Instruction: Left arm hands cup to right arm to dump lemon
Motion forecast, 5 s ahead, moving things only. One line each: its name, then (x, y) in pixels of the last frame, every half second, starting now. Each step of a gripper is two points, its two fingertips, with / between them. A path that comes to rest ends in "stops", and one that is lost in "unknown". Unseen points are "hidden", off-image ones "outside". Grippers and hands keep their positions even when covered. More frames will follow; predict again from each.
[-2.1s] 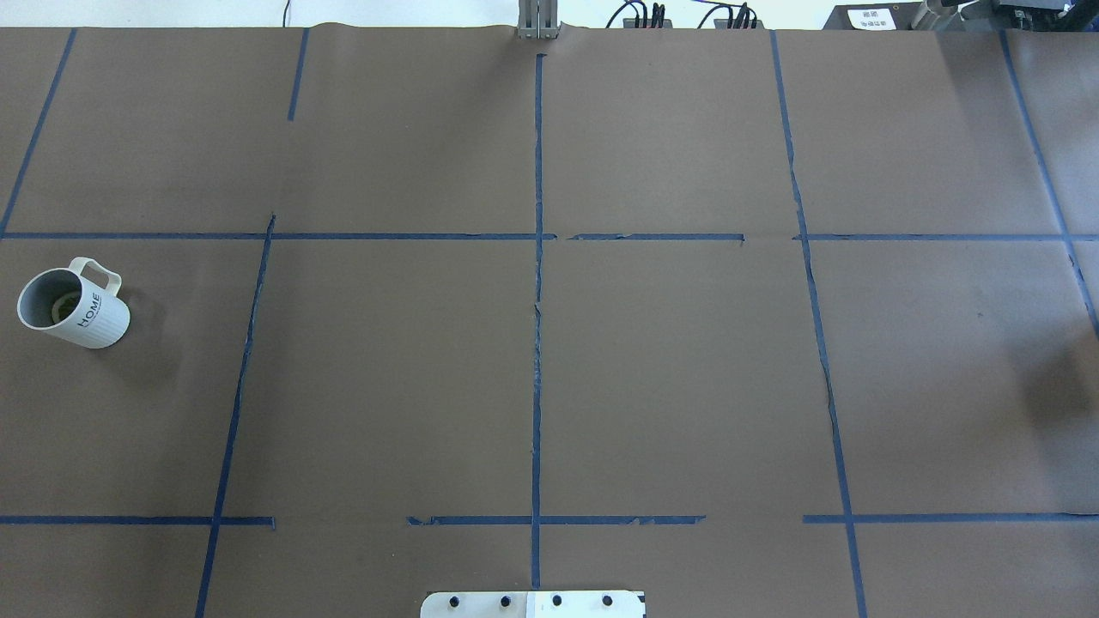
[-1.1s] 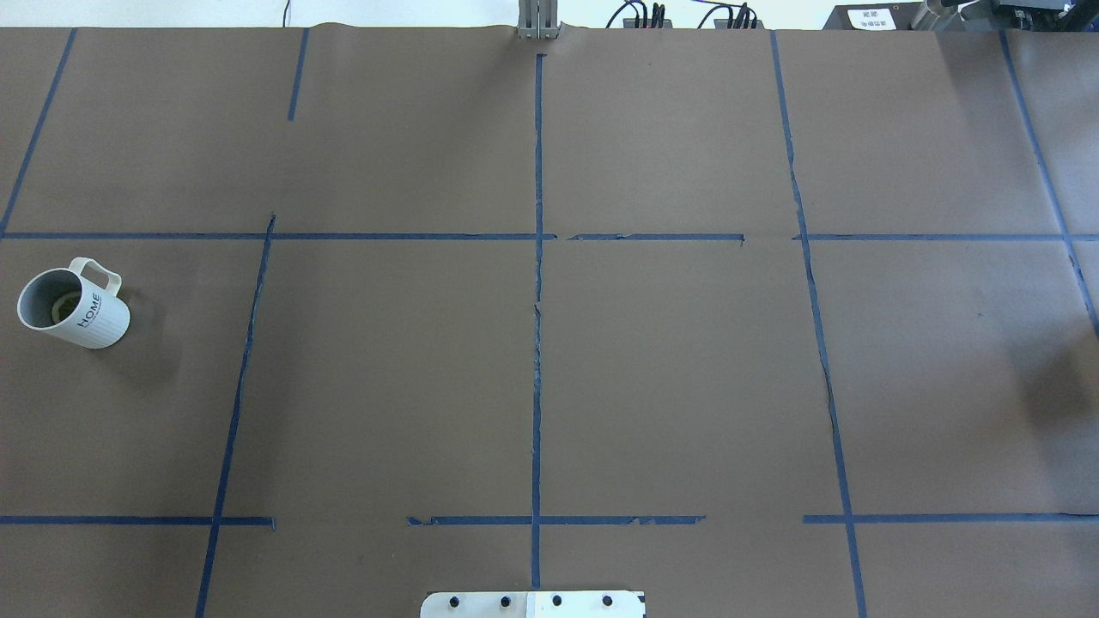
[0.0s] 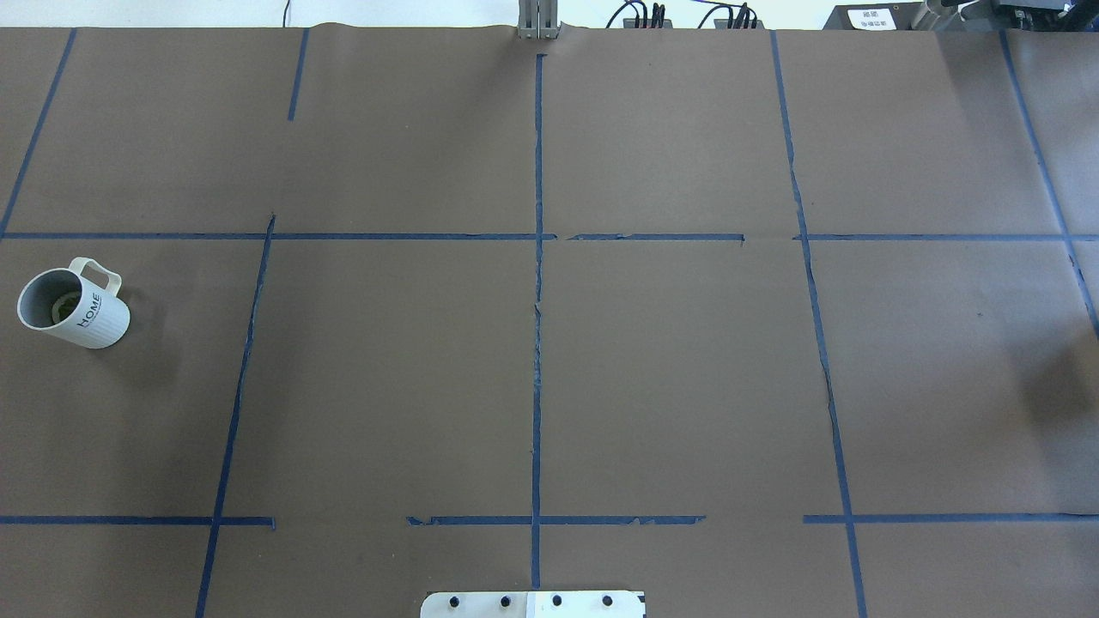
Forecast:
white mug: (76, 306) (76, 306) (76, 306) (76, 306) (76, 306) (76, 303) (77, 298) (92, 271) (143, 225) (221, 200) (303, 199)
lemon slice: (67, 309) (67, 309) (67, 309) (67, 309) (67, 309) (67, 307) (68, 303) (81, 276) (130, 229) (206, 203) (280, 201)
robot's left gripper: outside outside outside/(26, 295) outside/(41, 299) outside/(49, 293) (12, 289)/(43, 293) (30, 290)/(32, 290) (32, 270)/(34, 270) (86, 212)/(89, 212) (175, 182)/(178, 181) (276, 196)/(279, 195)
robot's right gripper: outside outside outside outside outside outside outside outside outside (923, 165)/(965, 124) (764, 191)/(803, 145)

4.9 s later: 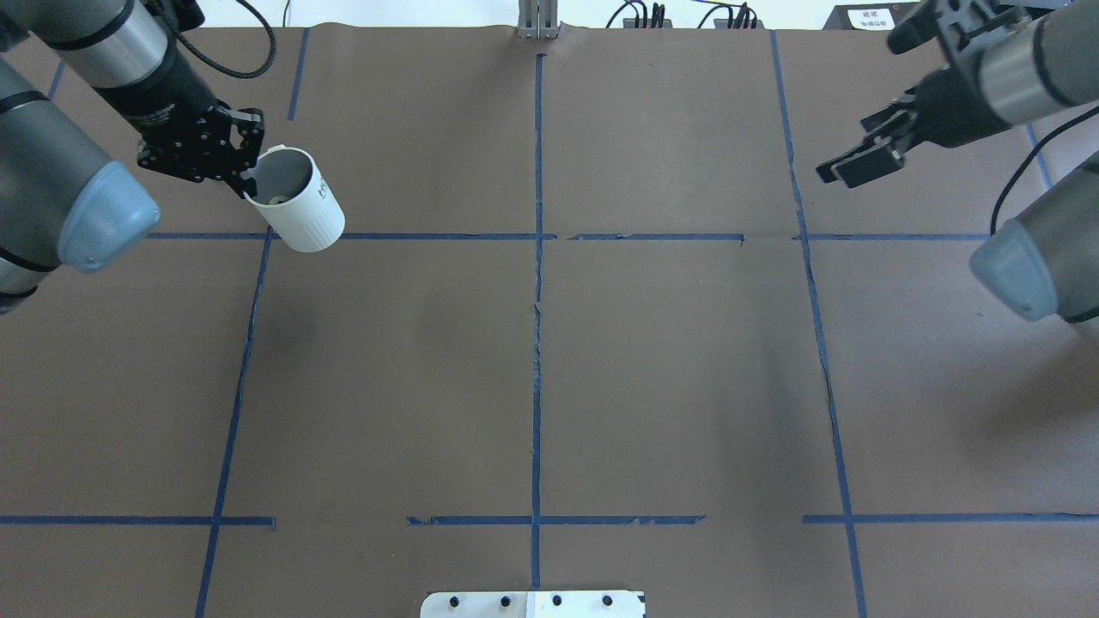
white mug: (295, 199) (362, 202) (429, 199) (490, 204) (532, 220) (553, 230) (555, 232) (558, 235) (596, 226) (690, 196) (785, 167)
robot's left gripper: (266, 195)/(269, 194) (349, 203)/(352, 201) (418, 200)/(421, 198) (465, 216)/(468, 214) (499, 230)/(501, 228) (515, 242)/(517, 241) (519, 248)/(522, 246) (518, 246)/(526, 240) (434, 228)/(498, 181) (323, 234)/(389, 203) (222, 210)/(288, 199)
robot's right gripper: (783, 185)/(823, 140) (641, 239)/(686, 191) (542, 271)/(594, 223) (537, 279)/(588, 230) (538, 281)/(586, 229) (537, 281)/(586, 228) (538, 280)/(587, 227) (539, 274)/(583, 228) (543, 276)/(587, 230) (574, 249)/(624, 216) (688, 195)/(742, 173)

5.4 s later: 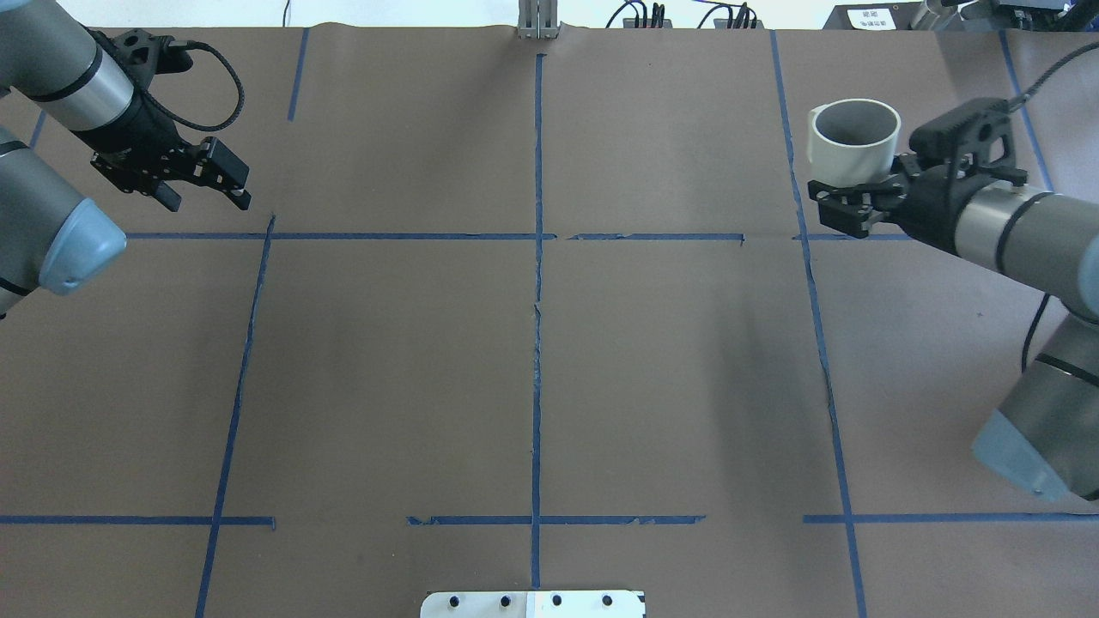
robot's left gripper: (181, 206)/(246, 204) (142, 204)/(210, 208) (150, 205)/(221, 207) stops
robot's right gripper: (812, 188)/(867, 161) (969, 214)/(1019, 186) outside outside outside outside outside outside outside outside outside

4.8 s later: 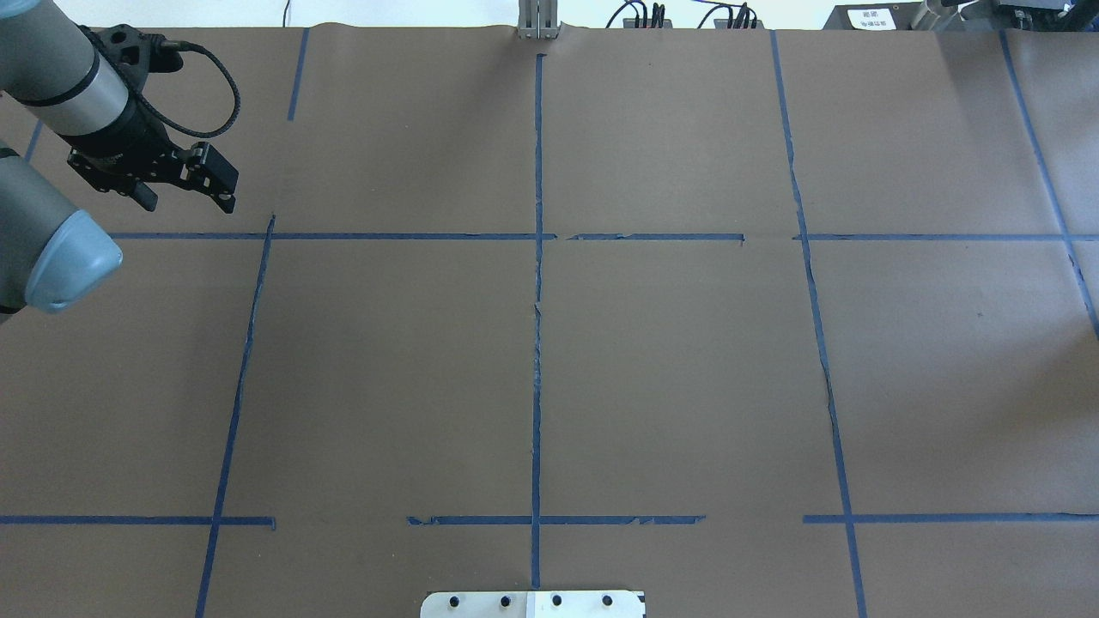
white mug: hidden hidden hidden hidden hidden hidden hidden (1032, 96) (907, 110) (725, 140) (594, 183)
robot's left gripper: (158, 205)/(229, 207) (158, 205)/(229, 207) (156, 205)/(228, 207) (156, 207)/(227, 209) (155, 207)/(227, 210) (156, 207)/(228, 209) (159, 206)/(230, 210) (172, 212)/(243, 218) (192, 219)/(262, 226) (233, 241)/(302, 247) (307, 232)/(379, 220)
robot's right gripper: outside outside outside outside outside outside outside (1035, 129)/(1077, 118) (850, 134)/(898, 109) (693, 174)/(743, 147) (555, 210)/(609, 183)

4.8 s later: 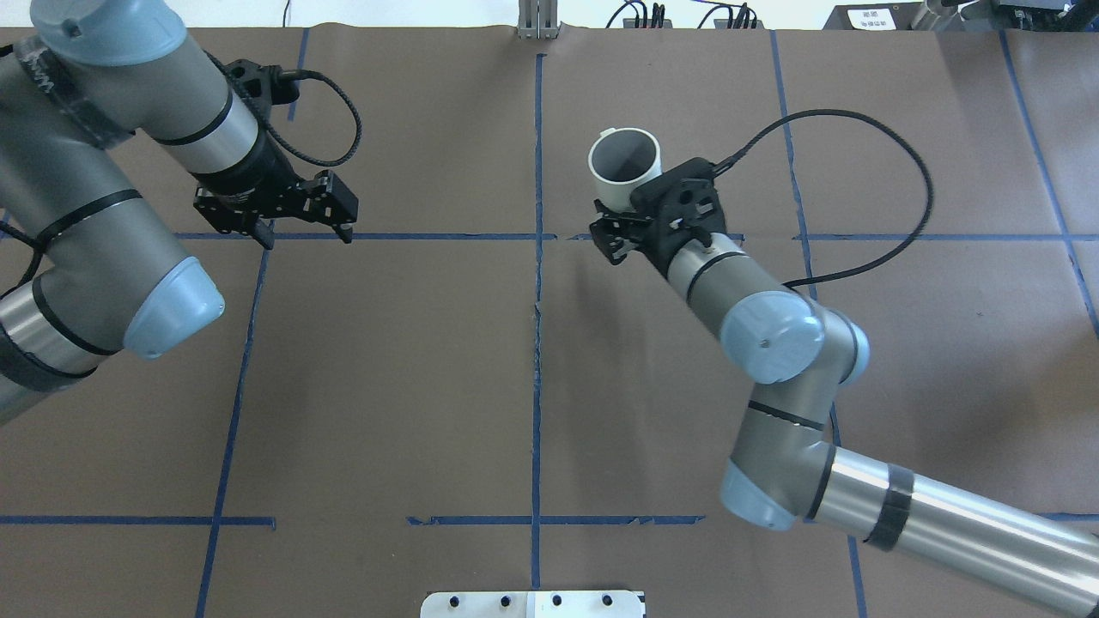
white mug: (627, 173) (546, 196) (525, 209) (513, 220) (505, 227) (503, 227) (503, 229) (504, 232) (504, 235) (498, 227) (472, 188)
robot's left gripper: (272, 242)/(343, 238) (346, 215)/(418, 197) (392, 204)/(463, 179) (428, 219)/(487, 196) (442, 234)/(492, 215) (453, 245)/(489, 232) (460, 244)/(481, 237) (458, 245)/(479, 237) (466, 242)/(470, 241) (466, 241)/(468, 240) (459, 211)/(462, 210)
robot's right gripper: (602, 202)/(654, 175) (522, 225)/(575, 198) (496, 242)/(548, 217) (490, 248)/(543, 223) (485, 252)/(537, 226) (484, 253)/(537, 227) (483, 259)/(536, 233) (481, 264)/(533, 238) (482, 266)/(535, 239) (483, 270)/(541, 240) (484, 277)/(541, 247)

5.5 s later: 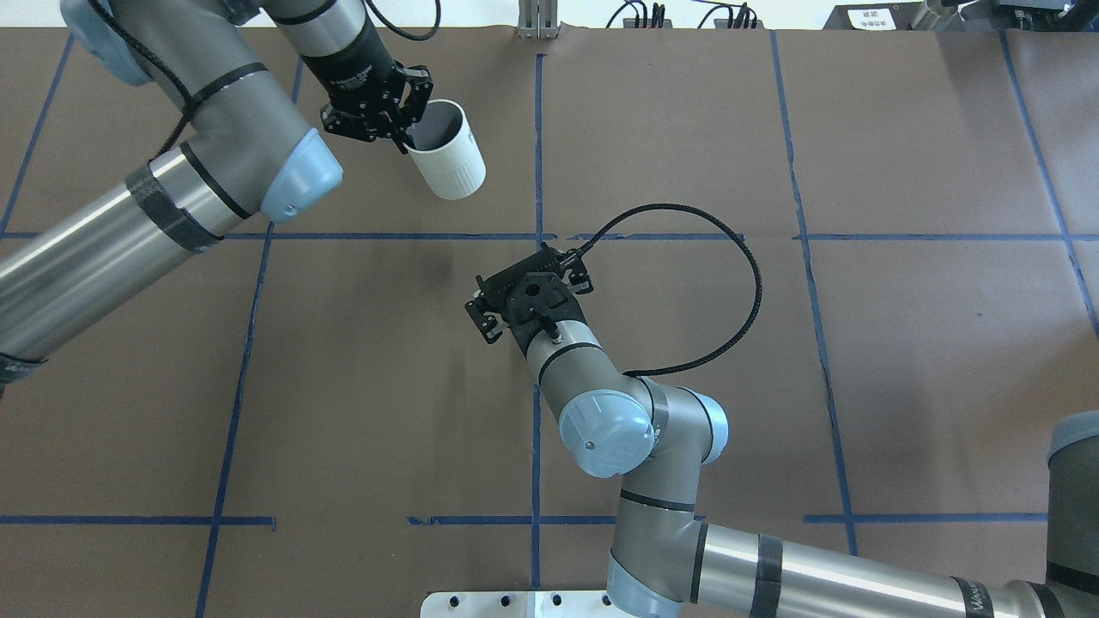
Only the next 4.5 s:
white mug: (445, 149) (289, 142) (146, 177) (80, 246) (86, 291) (96, 306) (96, 316) stops
robot's left gripper: (404, 150)/(407, 149) (243, 128)/(246, 128) (104, 165)/(107, 164) (1, 239)/(4, 239) (41, 283)/(44, 283) (53, 297)/(56, 298) (37, 302)/(58, 304) outside outside outside
robot's right gripper: (482, 278)/(541, 248) (509, 225)/(568, 198) (599, 163)/(658, 144) (770, 118)/(829, 100) (898, 110)/(953, 91) (919, 124)/(973, 105) (929, 134)/(984, 116) (974, 147)/(1028, 125) (1088, 193)/outside outside

